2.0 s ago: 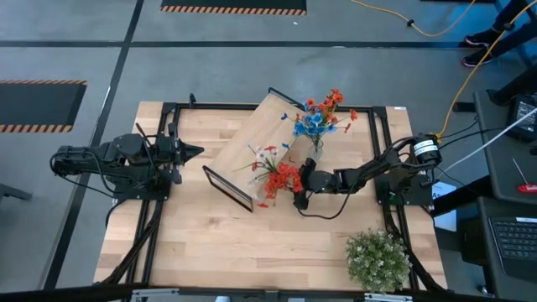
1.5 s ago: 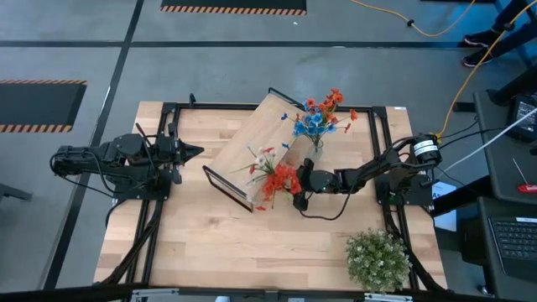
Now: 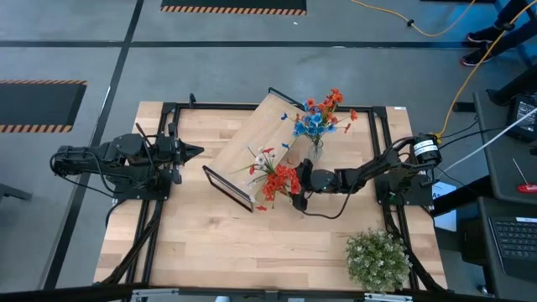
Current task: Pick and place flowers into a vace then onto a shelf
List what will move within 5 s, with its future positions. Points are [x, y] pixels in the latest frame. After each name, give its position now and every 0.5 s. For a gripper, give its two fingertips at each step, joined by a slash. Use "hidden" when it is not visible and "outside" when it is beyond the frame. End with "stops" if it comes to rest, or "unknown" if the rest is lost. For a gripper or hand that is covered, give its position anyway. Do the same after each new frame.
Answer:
glass vase with red and white flowers: [273, 180] [273, 183] [274, 185] [274, 186] [274, 188] [277, 189] [288, 188] [297, 187] [298, 183] [292, 173] [280, 164]
robot's left gripper: [204, 149]/[204, 149] [203, 148]/[203, 148] [199, 145]/[200, 145] [200, 146]/[200, 146] [200, 146]/[200, 146] [203, 147]/[203, 147] [203, 154]/[203, 154] [209, 165]/[209, 165] stops
robot's right gripper: [281, 192]/[286, 174] [276, 195]/[280, 176] [269, 192]/[274, 173] [270, 188]/[274, 174] [271, 189]/[274, 176] [275, 192]/[279, 178] [278, 194]/[282, 179] [280, 191]/[282, 175] [274, 185]/[276, 168] [269, 177]/[272, 160] [263, 171]/[266, 155]

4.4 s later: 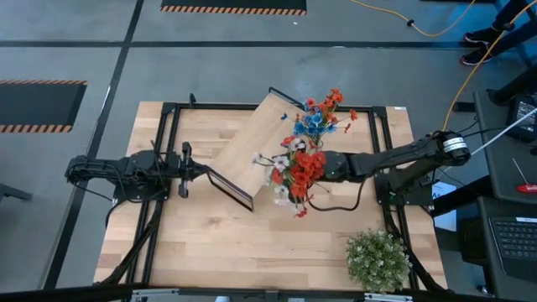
glass vase with red and white flowers: [294, 174] [284, 165] [262, 159] [248, 153] [240, 152] stops
robot's right gripper: [270, 177]/[273, 160] [264, 173]/[267, 156] [251, 164]/[255, 148] [241, 162]/[244, 146] [240, 162]/[243, 146] [239, 163]/[242, 148] [239, 165]/[243, 148] [241, 166]/[244, 148] [248, 165]/[251, 147] [257, 164]/[260, 146] [269, 171]/[273, 152]

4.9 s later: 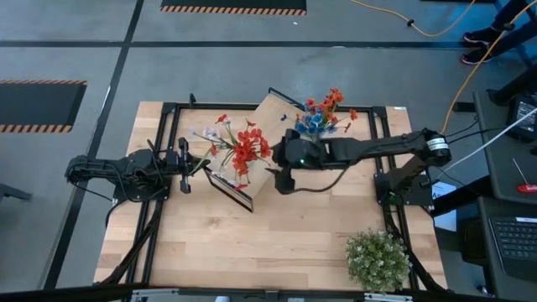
robot's right gripper: [266, 168]/[270, 149] [285, 188]/[290, 169] [309, 188]/[315, 171] [320, 175]/[330, 161] [319, 167]/[330, 154] [317, 158]/[328, 146] [316, 153]/[327, 142] [313, 149]/[323, 138] [311, 147]/[319, 138] [312, 146]/[316, 142] [315, 145]/[318, 141]

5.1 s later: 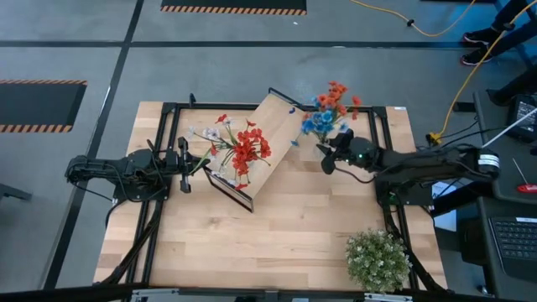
glass vase with blue and orange flowers: [326, 117] [327, 110] [322, 99] [300, 91] [278, 89] stops
robot's right gripper: [317, 145]/[320, 141] [318, 141]/[320, 137] [313, 131]/[315, 125] [292, 123]/[294, 117] [279, 118]/[280, 112] [276, 116]/[278, 110] [276, 117]/[278, 111] [276, 118]/[279, 110] [277, 119]/[279, 111] [277, 120]/[279, 111] [280, 120]/[285, 108]

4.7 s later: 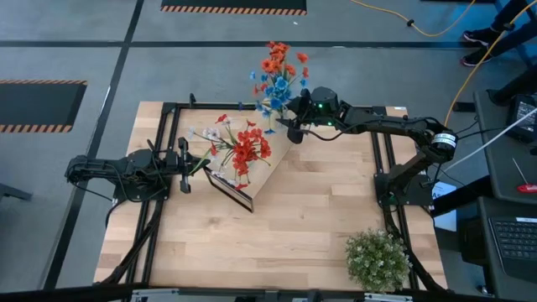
robot's right gripper: [277, 120]/[281, 108] [281, 121]/[286, 108] [296, 120]/[301, 107] [318, 135]/[318, 135] [328, 158]/[328, 157] [340, 166]/[340, 166] [339, 167]/[339, 167] [338, 169]/[338, 168] [338, 169]/[338, 168] [338, 177]/[338, 176] [340, 187]/[340, 186]

